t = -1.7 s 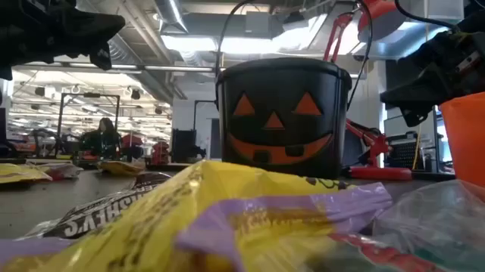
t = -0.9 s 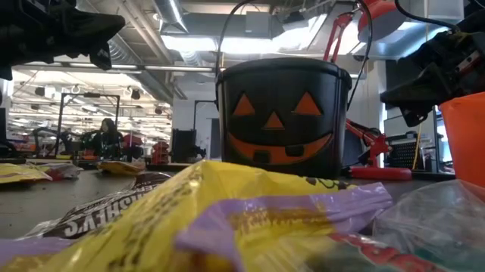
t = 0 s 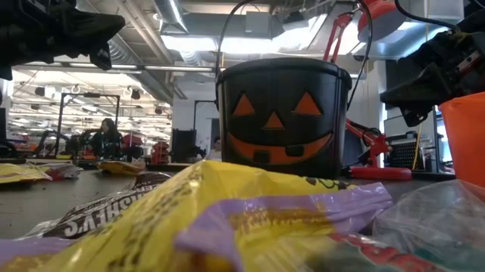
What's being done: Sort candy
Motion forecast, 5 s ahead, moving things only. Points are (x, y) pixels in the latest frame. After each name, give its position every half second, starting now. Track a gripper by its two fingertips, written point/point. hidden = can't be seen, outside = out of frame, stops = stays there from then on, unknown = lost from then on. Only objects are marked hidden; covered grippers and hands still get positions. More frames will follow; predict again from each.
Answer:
right gripper: (380, 96)/(382, 100) (380, 96)/(382, 100) (380, 96)/(382, 100) (379, 87)/(381, 98) (377, 57)/(379, 69) (376, 31)/(377, 35) (373, 48)/(374, 51) (371, 54)/(373, 57) (359, 24)/(361, 28) outside outside

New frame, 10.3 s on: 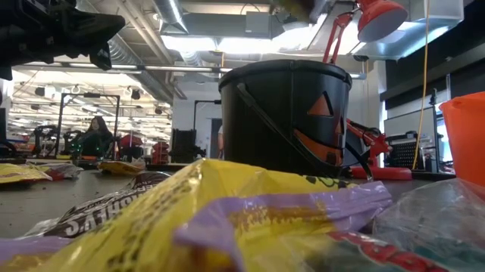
brown and silver wrapped candy: hidden hidden hidden hidden hidden hidden (435, 20) hidden (263, 32) (273, 40) (282, 47)
right gripper: outside outside outside outside outside outside (428, 15)/(423, 17) outside (259, 27)/(262, 30) (269, 35)/(272, 38) (279, 42)/(282, 45)

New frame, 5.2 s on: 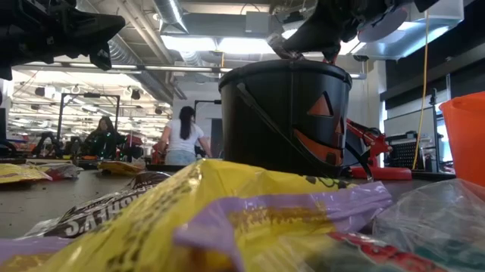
right gripper: (283, 45)/(286, 48) (286, 60)/(289, 62) (286, 59)/(289, 62) (286, 59)/(289, 61) (286, 59)/(289, 61) (286, 58)/(289, 61) (286, 58)/(289, 60) (287, 58)/(292, 63) (288, 58)/(294, 65) (296, 61)/(302, 68) (325, 44)/(331, 49)

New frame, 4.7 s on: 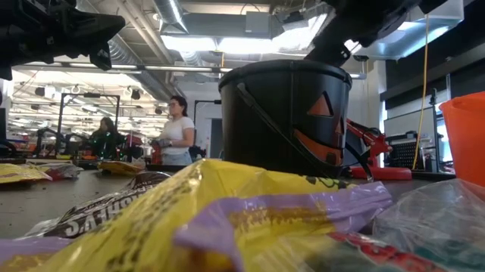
yellow candy packet: hidden hidden hidden hidden hidden hidden hidden hidden hidden (471, 190) (407, 94)
right gripper: (300, 64)/(307, 70) (333, 38)/(339, 42) outside outside outside outside outside outside (479, 204)/(468, 195) (483, 189)/(480, 184) (415, 94)/(410, 91)

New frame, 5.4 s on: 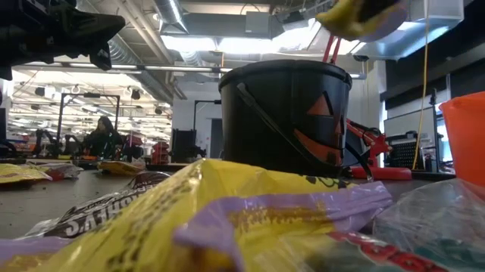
yellow candy packet: (356, 17) (299, 26) (280, 40) hidden hidden hidden hidden hidden hidden hidden hidden
right gripper: (359, 19)/(355, 17) (299, 32)/(300, 29) (282, 68)/(285, 65) (284, 97)/(289, 95) (278, 101)/(287, 100) (283, 99)/(294, 99) (295, 102)/(305, 101) (308, 104)/(315, 103) (323, 60)/(330, 60) (335, 24)/(341, 25) outside

